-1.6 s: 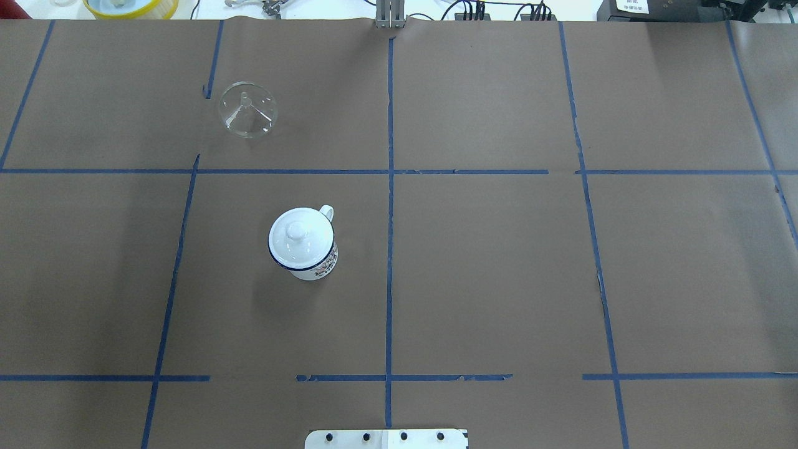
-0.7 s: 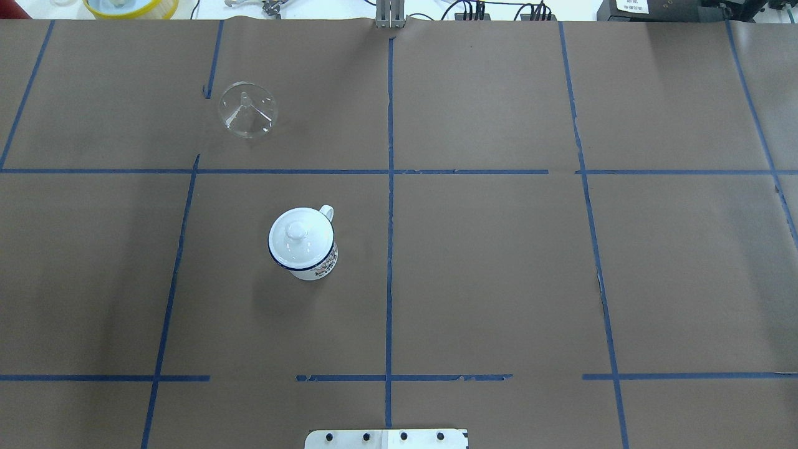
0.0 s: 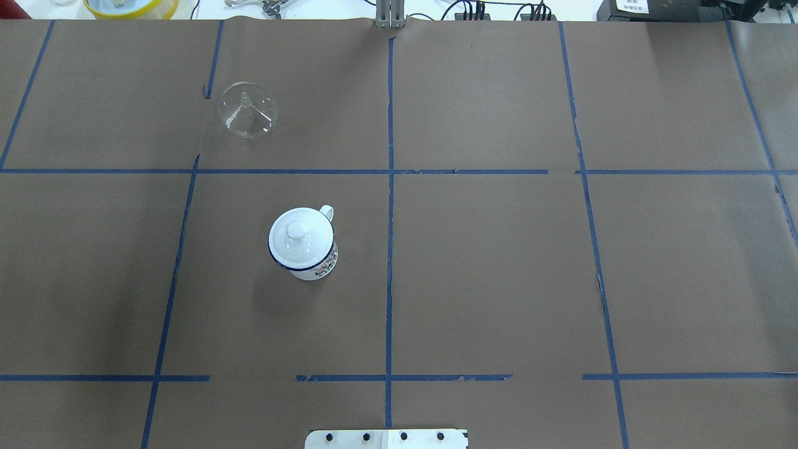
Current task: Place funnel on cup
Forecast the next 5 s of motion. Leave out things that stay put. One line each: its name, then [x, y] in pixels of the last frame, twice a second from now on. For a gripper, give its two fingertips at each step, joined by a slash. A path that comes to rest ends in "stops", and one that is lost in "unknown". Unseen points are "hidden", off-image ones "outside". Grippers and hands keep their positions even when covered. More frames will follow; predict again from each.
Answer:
white lid with knob: [301, 238] [301, 238] [301, 238] [301, 238] [301, 238] [301, 238] [301, 238] [301, 238] [301, 238] [301, 238] [289, 226]
robot's left gripper: outside outside outside/[13, 117] [80, 135]/[135, 137] [183, 166]/[240, 164] [251, 208]/[306, 204] [266, 216]/[314, 214] [273, 228]/[313, 227] [279, 230]/[311, 229] [287, 230]/[307, 230] [280, 223]/[300, 223]

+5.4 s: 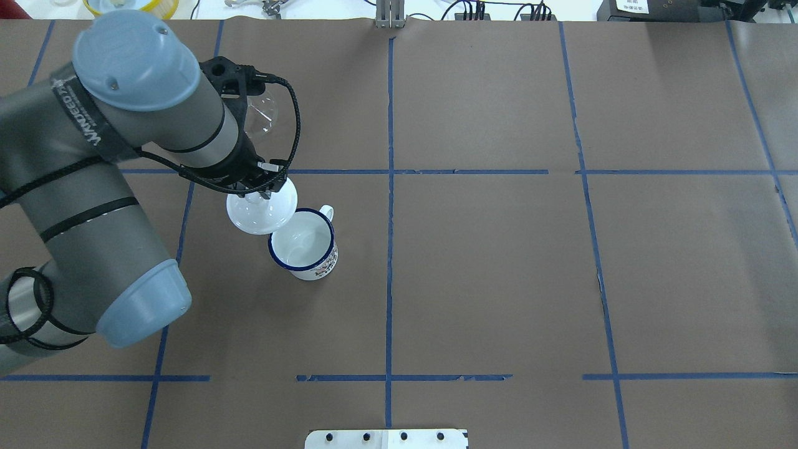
white lid with knob: [262, 203] [211, 212] [199, 227] [201, 232] [206, 238] [212, 244] stops
robot's left gripper: [245, 194]/[267, 195] [193, 204]/[213, 207] [182, 219]/[201, 221] [185, 222]/[203, 224] [192, 231]/[210, 233] [187, 232]/[226, 236] [185, 196]/[234, 197] [201, 153]/[247, 135] [233, 129]/[262, 93] [254, 122]/[270, 80] [249, 110]/[261, 67]

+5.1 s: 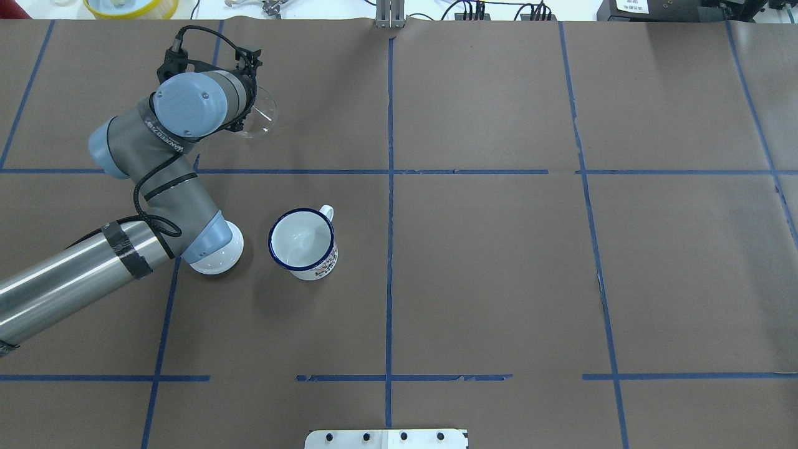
clear glass funnel: [248, 110] [248, 110] [246, 109] [242, 103] [241, 90] [214, 105] [199, 133] [220, 170] [252, 199] [277, 216] [297, 231]
robot's left gripper: [246, 108]/[257, 65] [242, 104]/[251, 67] [246, 92]/[250, 76] [252, 74]/[252, 72] [252, 59]/[252, 57] [238, 74]/[240, 72] [223, 104]/[225, 103] [256, 156]/[259, 155] [293, 197]/[296, 197] [320, 219]/[322, 219] [325, 225]/[327, 225]

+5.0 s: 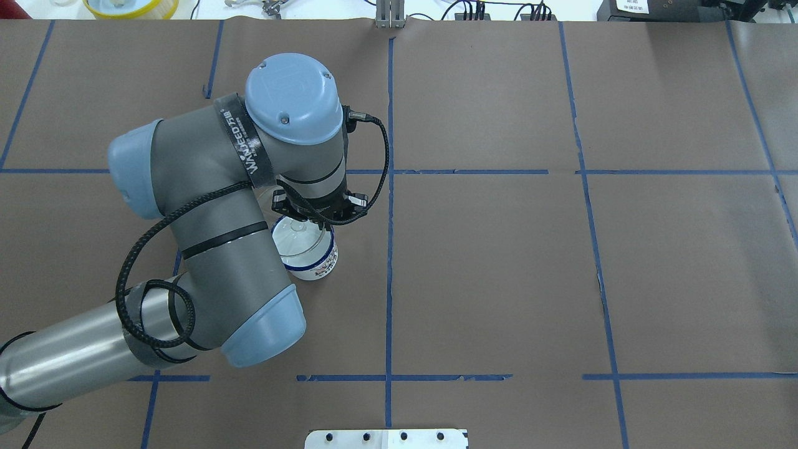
robot's left gripper: [325, 225]/[327, 225] [323, 227]/[327, 227] [299, 222]/[349, 226] [264, 184]/[319, 189] [162, 112]/[215, 124] outside/[18, 92] outside outside outside outside outside

